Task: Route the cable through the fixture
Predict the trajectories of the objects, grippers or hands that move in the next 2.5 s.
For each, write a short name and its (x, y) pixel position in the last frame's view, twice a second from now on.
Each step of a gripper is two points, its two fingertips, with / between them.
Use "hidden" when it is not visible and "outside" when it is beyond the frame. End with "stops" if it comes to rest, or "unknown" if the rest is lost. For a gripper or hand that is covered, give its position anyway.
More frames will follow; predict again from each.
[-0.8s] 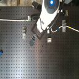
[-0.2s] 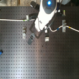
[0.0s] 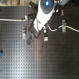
robot's right gripper: (44, 21)/(44, 20) (44, 21)/(44, 21) (43, 22)/(44, 21) (42, 22)/(42, 21) (42, 21)/(42, 21) (43, 21)/(43, 21)

